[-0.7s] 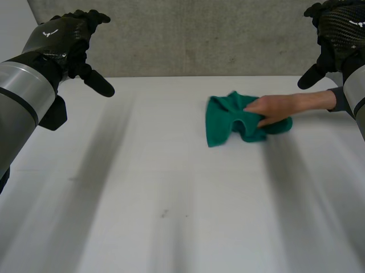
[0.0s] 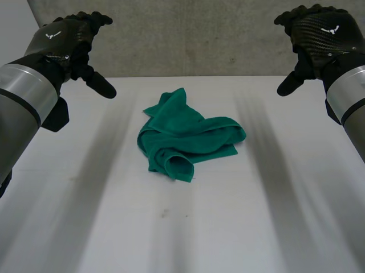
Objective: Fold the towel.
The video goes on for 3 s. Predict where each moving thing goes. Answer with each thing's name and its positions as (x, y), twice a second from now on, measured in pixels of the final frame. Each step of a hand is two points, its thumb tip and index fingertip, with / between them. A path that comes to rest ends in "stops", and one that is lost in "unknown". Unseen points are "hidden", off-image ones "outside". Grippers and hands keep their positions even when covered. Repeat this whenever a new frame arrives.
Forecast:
green towel: (187, 135) (187, 135) (194, 146) (200, 156) (203, 162) (194, 148) (185, 134)
left robot hand: (113, 95)/(111, 21) (148, 147)/(153, 97) (158, 155)/(160, 106) (168, 163)/(168, 115) (172, 162)/(169, 116) (146, 121)/(147, 89) (120, 80)/(125, 61)
right robot hand: (280, 93)/(275, 22) (266, 131)/(244, 80) (243, 126)/(226, 91) (220, 122)/(209, 103) (206, 118)/(198, 110) (226, 117)/(217, 105) (246, 115)/(236, 100)

